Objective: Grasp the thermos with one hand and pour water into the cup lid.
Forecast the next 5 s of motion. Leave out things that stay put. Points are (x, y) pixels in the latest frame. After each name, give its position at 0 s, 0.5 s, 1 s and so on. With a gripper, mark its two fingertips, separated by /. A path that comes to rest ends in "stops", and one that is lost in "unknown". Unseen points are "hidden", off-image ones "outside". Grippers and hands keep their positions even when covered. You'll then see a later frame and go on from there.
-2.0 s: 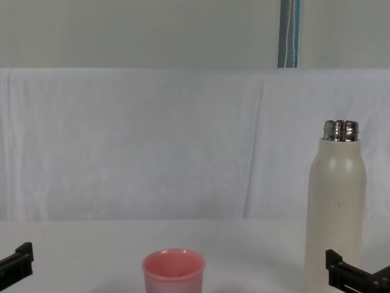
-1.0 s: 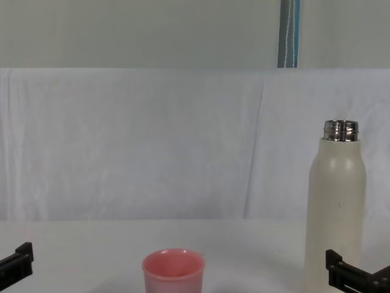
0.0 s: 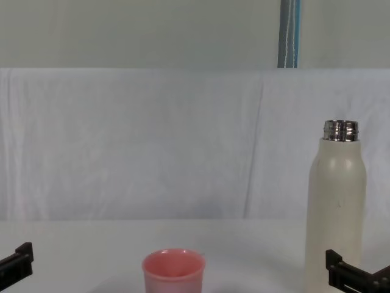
robot's right gripper: (328, 250)/outside (328, 250)/outside (328, 250)/outside (330, 249)/outside (342, 230)/outside (344, 216)/outside (330, 217)/(381, 217) (325, 229)/(375, 227) (322, 232)/(372, 230) (312, 227)/(361, 227) (305, 226)/(353, 227)

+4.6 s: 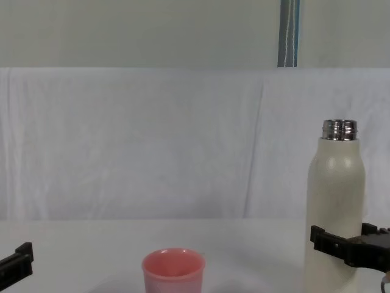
cream thermos bottle: (335, 214) (333, 214) (331, 213) (329, 213) (329, 213) (328, 211) (328, 210) (328, 209) (331, 199) (334, 185) (329, 183)
robot's right gripper: (311, 227)/(359, 227) (304, 226)/(352, 227) (303, 226)/(350, 227) (300, 223)/(345, 224) (294, 221)/(339, 222) (295, 222)/(338, 222) (295, 222)/(339, 222) (295, 219)/(338, 219) (298, 208)/(342, 204) (303, 200)/(348, 189) (297, 202)/(342, 186)

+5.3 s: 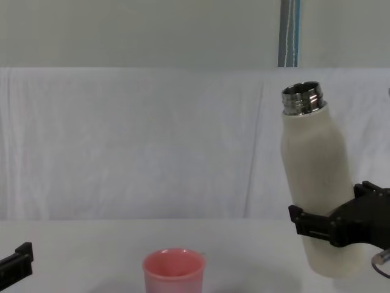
cream thermos bottle: (321, 184) (311, 188) (302, 191) (287, 202) (278, 214) (277, 216) (274, 217) (271, 219) (265, 217) (265, 221) (269, 223)
robot's right gripper: (290, 206)/(335, 186) (280, 216)/(323, 187) (280, 218)/(322, 181) (270, 233)/(307, 188) (271, 242)/(301, 192) (275, 241)/(303, 190) (275, 243)/(299, 192) (272, 241)/(296, 190) (267, 240)/(291, 189) (266, 243)/(289, 194) (269, 245)/(291, 195)

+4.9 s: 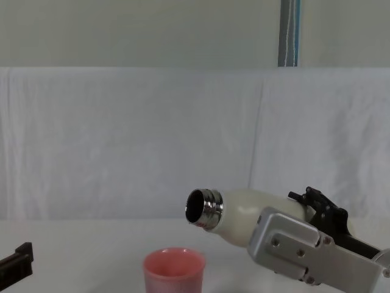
cream thermos bottle: (269, 223) (269, 222) (268, 221) (268, 220) (268, 217) stops
robot's right gripper: (268, 245)/(290, 195) (269, 243)/(289, 192) (267, 241)/(284, 189) (267, 236)/(282, 184) (267, 234)/(281, 182) stops

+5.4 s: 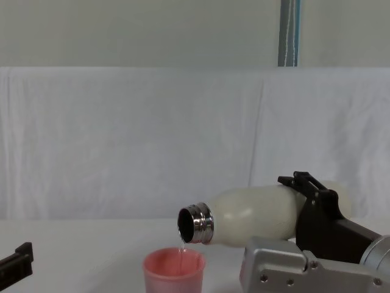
cream thermos bottle: (268, 215) (269, 215) (267, 215) (268, 216) (270, 213) (274, 198) (293, 187) (323, 178) (332, 183) (335, 192) (325, 199)
robot's right gripper: (267, 231)/(280, 179) (267, 231)/(280, 179) (267, 231)/(279, 179) (267, 231)/(280, 179) (268, 230)/(283, 178) (267, 224)/(291, 174) (280, 211)/(319, 175) (295, 195)/(340, 180) (302, 199)/(346, 197) (299, 201)/(343, 201) (291, 207)/(334, 207)

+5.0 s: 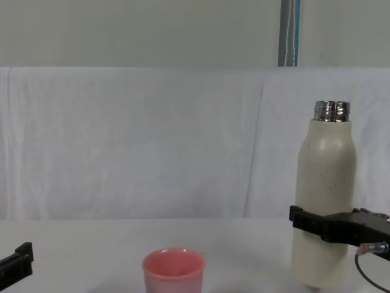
cream thermos bottle: (325, 199) (318, 204) (311, 208) (307, 211) (307, 213) (308, 214) (308, 215) (305, 215) (301, 216) stops
robot's right gripper: (291, 207)/(334, 207) (285, 212)/(328, 212) (277, 218)/(320, 217) (275, 221)/(318, 220) (274, 223)/(317, 221) (274, 223)/(318, 221) (274, 222)/(319, 221) (277, 227)/(322, 223) (274, 236)/(319, 231) (292, 244)/(339, 240) (294, 223)/(345, 216)

